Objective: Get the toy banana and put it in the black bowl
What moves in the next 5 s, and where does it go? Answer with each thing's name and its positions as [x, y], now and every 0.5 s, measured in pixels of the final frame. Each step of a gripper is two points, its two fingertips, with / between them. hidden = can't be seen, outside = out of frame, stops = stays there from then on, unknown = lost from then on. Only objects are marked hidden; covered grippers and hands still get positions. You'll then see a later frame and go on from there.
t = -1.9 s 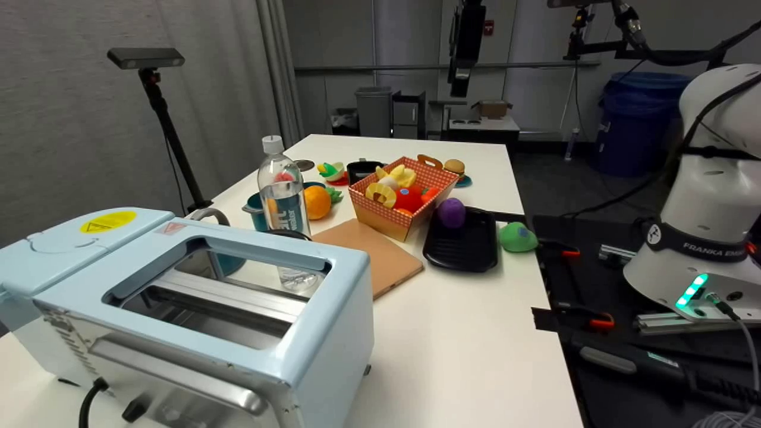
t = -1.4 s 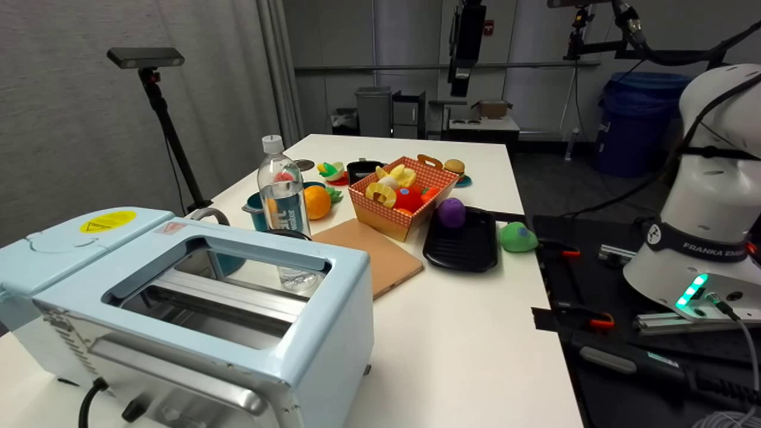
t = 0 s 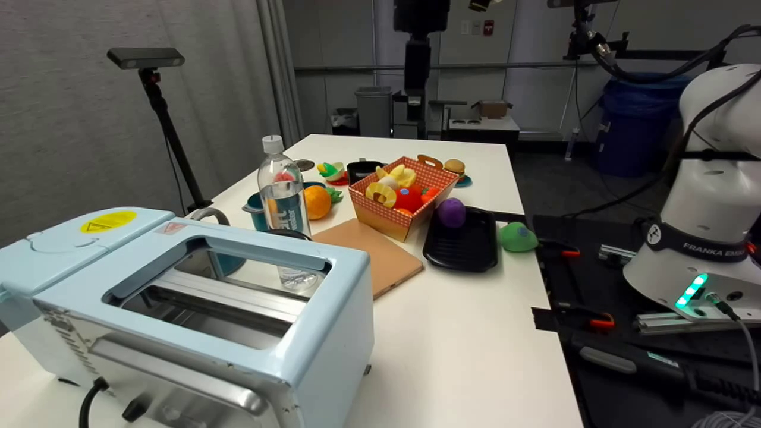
gripper: [418, 105]/[415, 120] [412, 94]/[402, 103] [413, 86]/[399, 88] [406, 82]/[390, 82] [398, 83]/[380, 83] [394, 98]/[377, 100] [393, 111]/[377, 115] [394, 124]/[378, 129] [389, 138]/[373, 144] [383, 146]/[366, 153] [381, 160]/[364, 166]

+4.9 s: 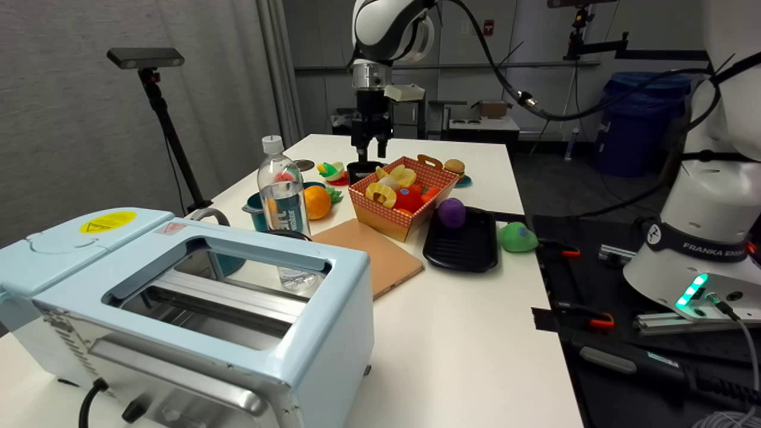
gripper: [382, 156]/[365, 163] [380, 164]/[361, 169] [381, 163]/[362, 165] [398, 156]/[380, 159] [408, 155]/[390, 158] [411, 153]/[391, 154] [412, 156]/[392, 157] [410, 161]/[390, 162] [404, 165]/[384, 167] [398, 170]/[378, 173] [392, 180]/[372, 184]

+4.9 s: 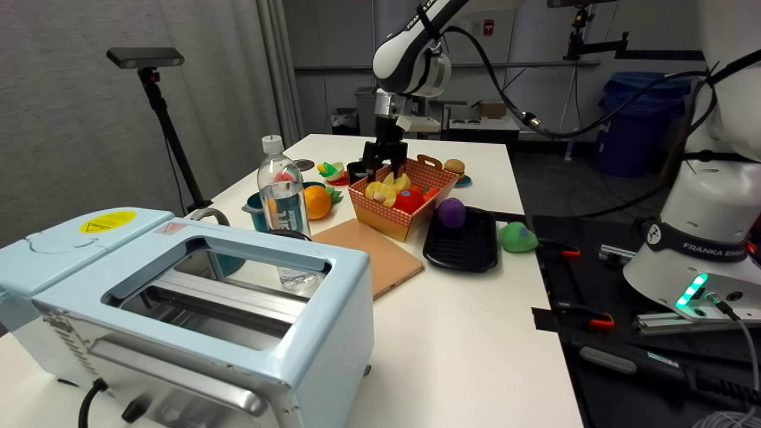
yellow peeled toy banana: [395, 184] [390, 181] [381, 173] [369, 158] [361, 138] [354, 118] [350, 120] [349, 122] [350, 126] [353, 133] [367, 166]
gripper: [393, 179]/[373, 183] [382, 182]/[371, 184] [370, 173]/[369, 173] [356, 145]/[355, 145] [345, 115]/[345, 115] [347, 101]/[346, 101] [343, 107]/[342, 107] [341, 109]/[341, 109] [347, 112]/[346, 112] [348, 114]/[343, 113] [353, 115]/[334, 111]

